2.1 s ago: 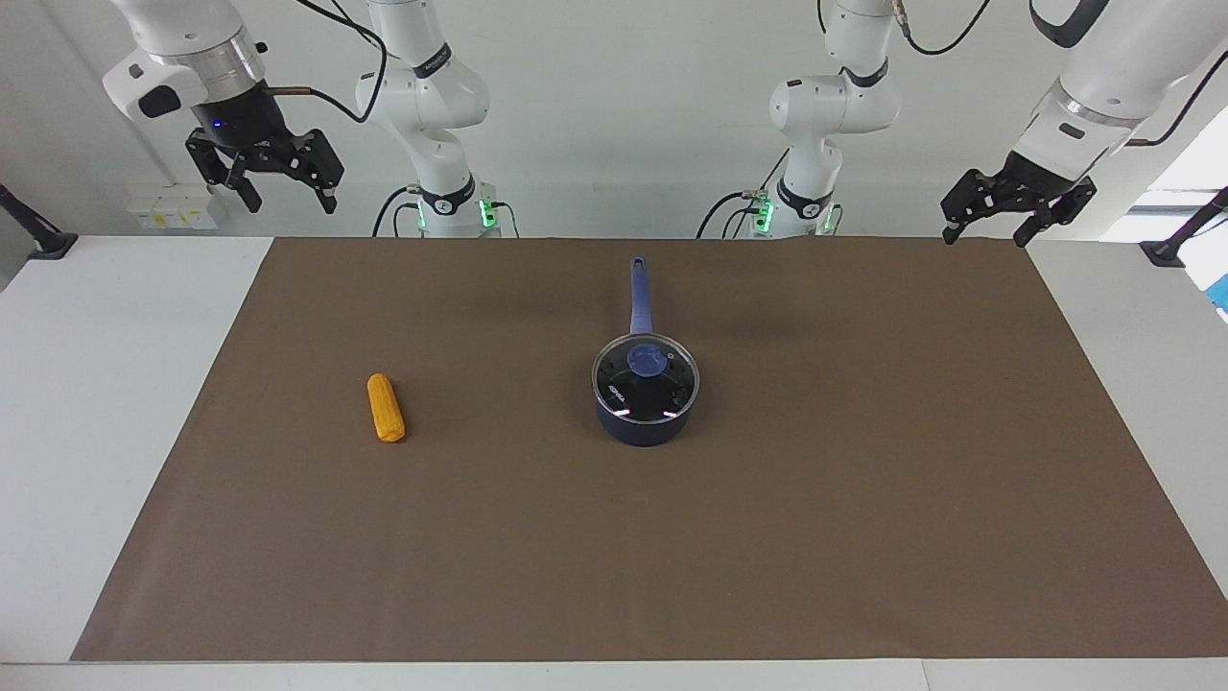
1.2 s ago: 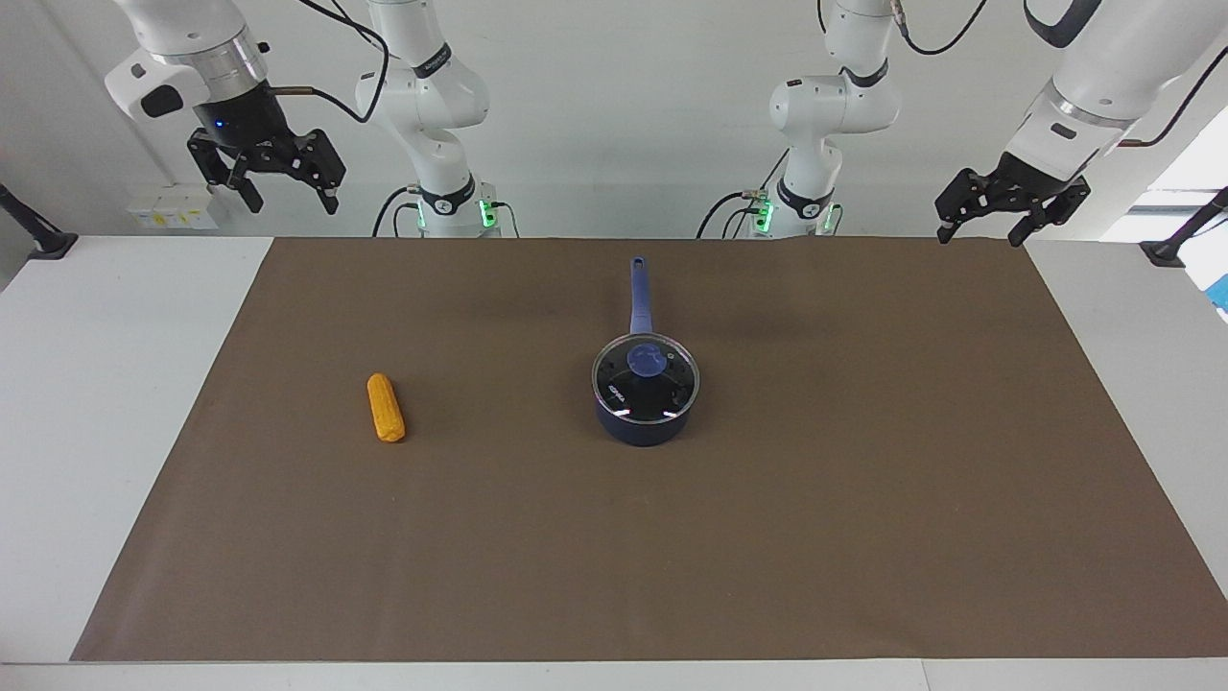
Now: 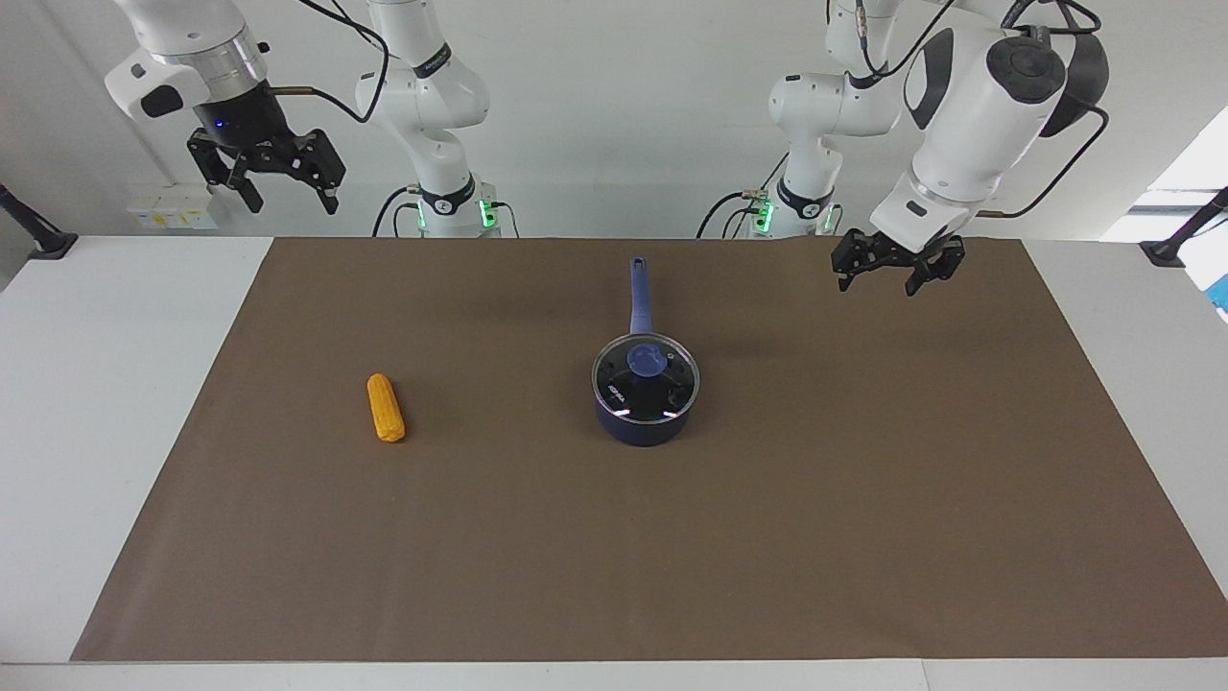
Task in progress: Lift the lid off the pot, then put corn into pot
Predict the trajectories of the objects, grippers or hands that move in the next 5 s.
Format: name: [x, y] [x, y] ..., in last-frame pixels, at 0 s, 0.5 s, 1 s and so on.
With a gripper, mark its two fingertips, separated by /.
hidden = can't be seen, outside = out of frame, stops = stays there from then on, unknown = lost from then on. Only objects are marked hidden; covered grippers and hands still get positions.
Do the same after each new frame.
glass lid with blue knob: [645, 376] [645, 376] [645, 376] [645, 376] [645, 376] [645, 376] [646, 375] [659, 364] [709, 347] [805, 356] [882, 361]
yellow corn cob: [386, 407] [386, 407] [386, 407] [386, 407] [386, 407] [386, 407] [386, 407] [386, 407] [385, 407] [391, 388] [472, 366]
robot's left gripper: [847, 285]/[910, 289] [784, 321]/[843, 325] [709, 350]/[765, 349] [641, 357]/[696, 354] [626, 363]/[681, 359] [622, 369]/[676, 364] [628, 371]/[665, 368] [637, 356]/[676, 351] [688, 332]/[730, 328] [790, 345]/[835, 346] [877, 349]/[920, 354]
robot's right gripper: [260, 207]/[330, 209] [260, 207]/[330, 209] [260, 207]/[330, 209] [260, 207]/[330, 209] [267, 258]/[337, 256] [308, 381]/[371, 365] [335, 416]/[390, 393] [362, 428]/[408, 407] [377, 425]/[398, 415] [378, 391]/[402, 384] [473, 367]/[498, 363]

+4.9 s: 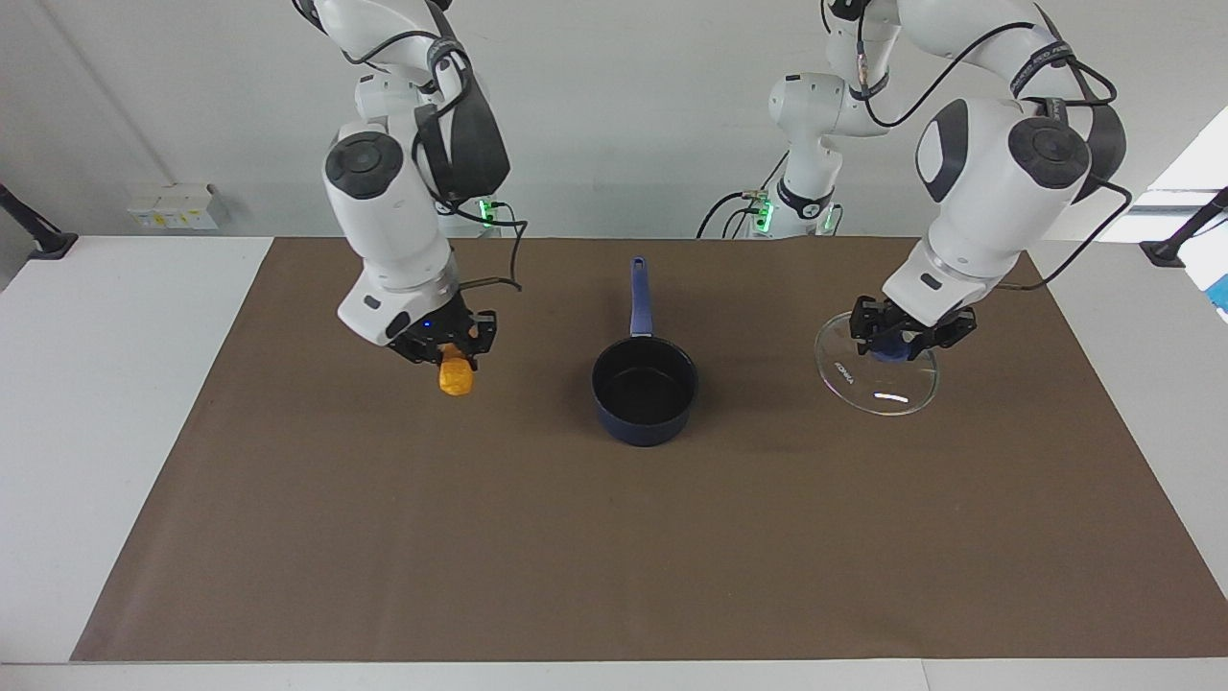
glass lid with blue knob: [877, 363] [907, 354] [922, 364] [935, 379] stops
yellow corn cob: [453, 367] [568, 365] [639, 379] [652, 390] [649, 392] [644, 395] stops
robot's left gripper: [865, 350]/[908, 355] [904, 342]/[944, 348] [920, 355]/[956, 360] [929, 371]/[970, 376] [929, 377]/[983, 384] [907, 372]/[964, 373] [940, 322]/[1002, 321] [954, 277]/[1018, 276] [952, 261]/[1018, 262] [956, 263]/[1023, 264] [961, 272]/[1029, 273]
robot's right gripper: [449, 370]/[474, 366] [572, 362]/[597, 360] [638, 388]/[660, 385] [640, 397]/[662, 394] [637, 399]/[658, 395] [632, 399]/[655, 396] [619, 398]/[669, 391] [570, 392]/[630, 387] [450, 323]/[518, 325] [372, 251]/[443, 254] [314, 220]/[387, 223]

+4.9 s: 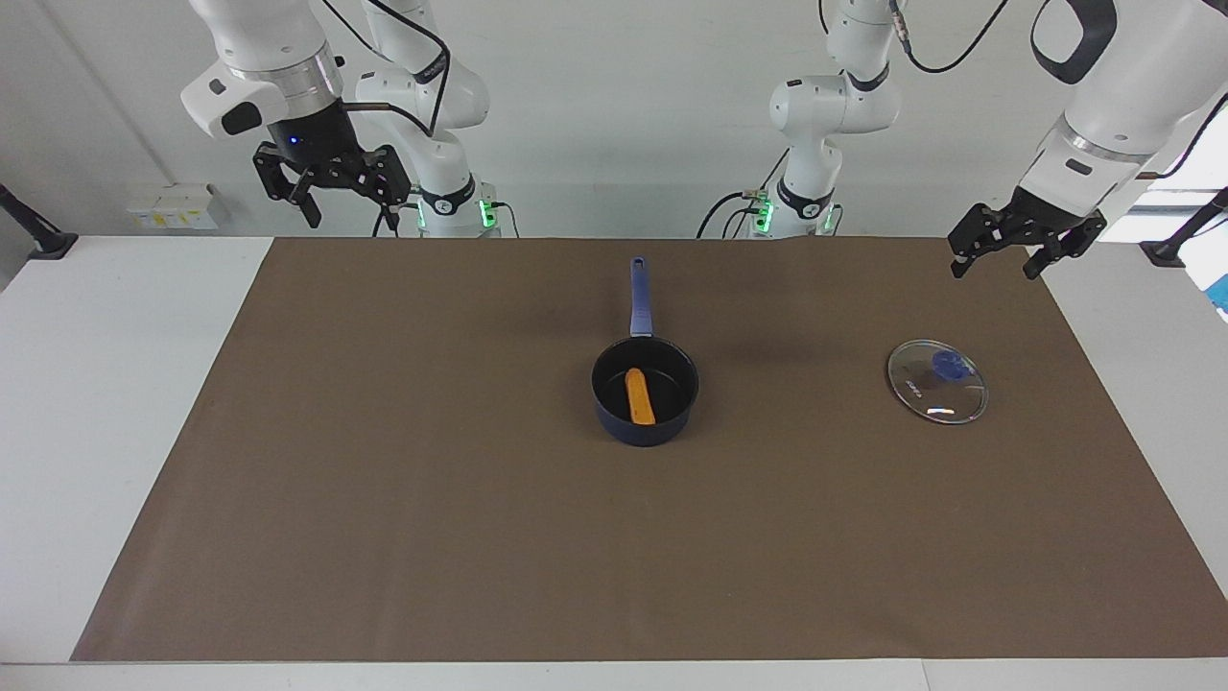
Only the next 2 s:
robot's right gripper: [319, 222]/[391, 225] [289, 210]/[361, 215] [280, 204]/[352, 209] [264, 202]/[336, 204] [265, 200]/[335, 203]

